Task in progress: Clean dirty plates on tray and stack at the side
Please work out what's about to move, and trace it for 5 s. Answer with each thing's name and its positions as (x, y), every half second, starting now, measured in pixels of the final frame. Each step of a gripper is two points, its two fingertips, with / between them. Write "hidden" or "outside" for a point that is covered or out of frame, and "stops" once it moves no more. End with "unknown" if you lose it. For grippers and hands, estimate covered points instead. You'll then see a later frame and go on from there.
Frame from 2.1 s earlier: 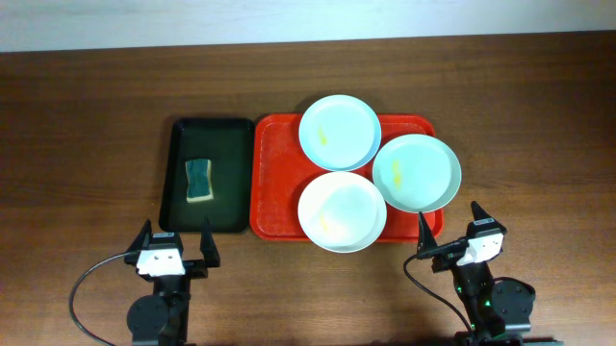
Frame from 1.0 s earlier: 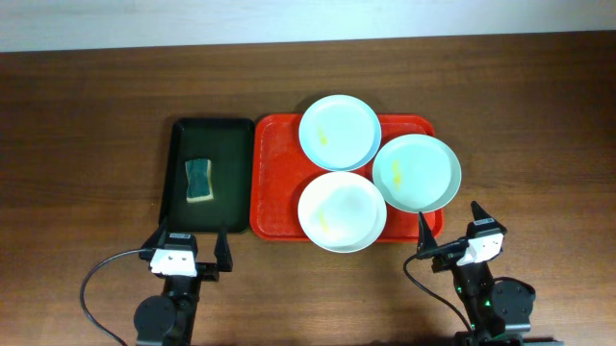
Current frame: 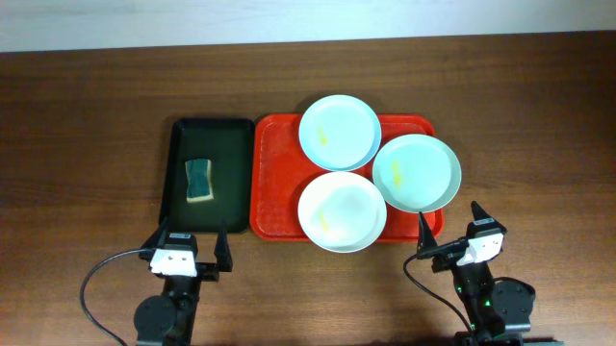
robot's left gripper: (169, 218)/(221, 221) (169, 218)/(221, 221) (169, 218)/(221, 221) (169, 218)/(221, 221) (170, 218)/(221, 221) (192, 215)/(241, 229) (204, 221)/(251, 238) (197, 195)/(246, 210) (214, 181)/(253, 185) (206, 184)/(239, 185) (211, 171)/(217, 171)

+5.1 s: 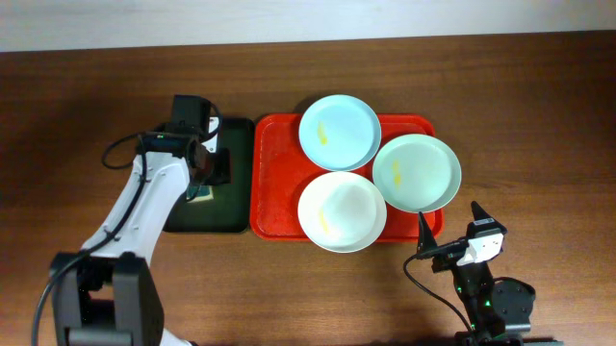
green and yellow sponge: (199, 180) (199, 180) (199, 180) (199, 180) (199, 180) (199, 180) (199, 173) (197, 151) (197, 141) (198, 147) (198, 147)
robot's left gripper: (211, 173)/(219, 172) (194, 169)/(215, 166) (196, 170)/(214, 167) (197, 171)/(209, 169) (193, 175)/(204, 174) (193, 182)/(204, 181) (199, 183)/(199, 183) (190, 139)/(190, 139) (196, 144)/(196, 144) stops

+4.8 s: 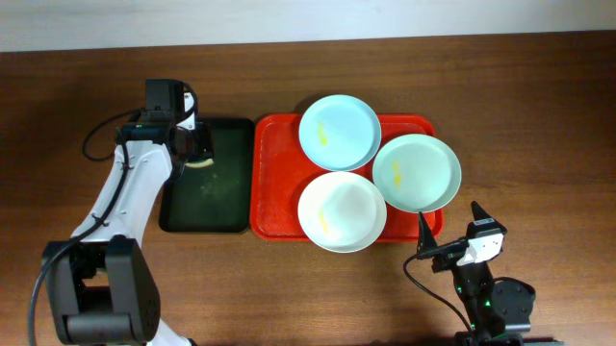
robot's right gripper: (422, 214)/(471, 204) (421, 214)/(470, 204) (421, 215)/(470, 205) (422, 214)/(471, 204) (414, 217)/(461, 202) (438, 204)/(490, 197) (429, 205)/(442, 205) (425, 218)/(434, 220) (383, 195)/(391, 195) (385, 205)/(389, 205) (383, 210)/(387, 210)

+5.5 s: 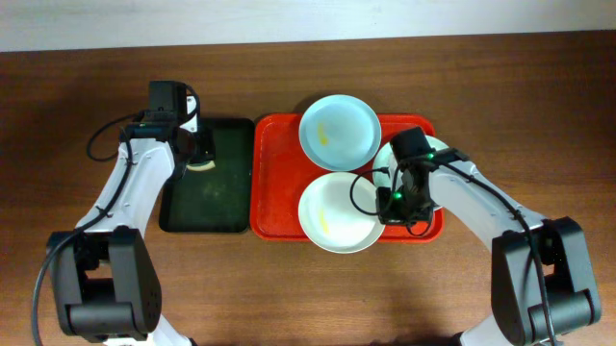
green and yellow sponge: (200, 150) (200, 150) (200, 150) (200, 150) (200, 150) (200, 150) (200, 150) (200, 150) (200, 151) (202, 155) (220, 156)
white plate: (343, 212) (322, 209) (318, 209) stops
robot's left gripper: (199, 149)/(199, 149) (199, 149)/(199, 149) (199, 149)/(199, 149) (199, 148)/(199, 148) (199, 148)/(199, 148) (199, 148)/(199, 148) (199, 148)/(199, 148) (199, 148)/(199, 148) (200, 148)/(200, 148) (203, 158)/(203, 158) (220, 151)/(220, 151)
robot's right gripper: (382, 222)/(386, 222) (344, 232)/(362, 235) (352, 192)/(364, 193) (359, 195)/(368, 195) (364, 200)/(367, 200) (357, 203)/(367, 203) (358, 206)/(362, 206) stops

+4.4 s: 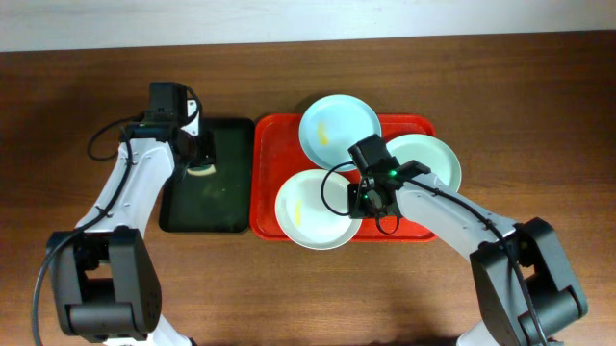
green and yellow sponge: (201, 155) (206, 154) (275, 165) (284, 179) (284, 187) (285, 195) (289, 203) (303, 209) (292, 195) (288, 204) (286, 212)
robot's left gripper: (200, 152)/(200, 152) (207, 154)/(207, 154) (277, 164)/(277, 164) (287, 178)/(287, 178) (287, 186)/(287, 186) (287, 194)/(287, 194) (291, 202)/(291, 202) (316, 216)/(316, 216) (295, 193)/(295, 193) (294, 208)/(294, 208) (288, 211)/(288, 211)

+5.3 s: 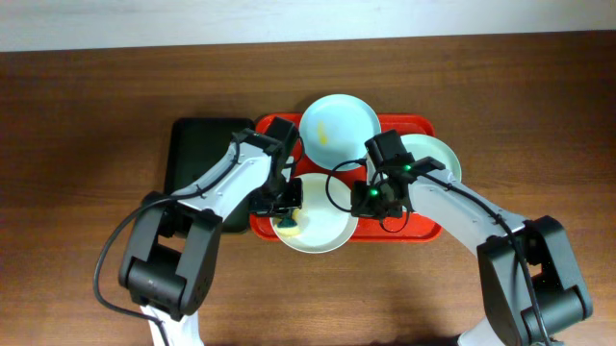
green and yellow sponge: (287, 215) (309, 217) (304, 220) (291, 223) (295, 223) (311, 225) (304, 218) (292, 208) (299, 211) (246, 188) (204, 169)
robot's left gripper: (289, 218)/(289, 218) (321, 220)/(321, 220) (292, 200)/(292, 200) (292, 223)/(292, 223) (297, 223)/(297, 223) (316, 225)/(316, 225) (328, 217)/(328, 217) (292, 206)/(292, 206) (305, 212)/(305, 212) (267, 177)/(267, 177) (194, 168)/(194, 168)

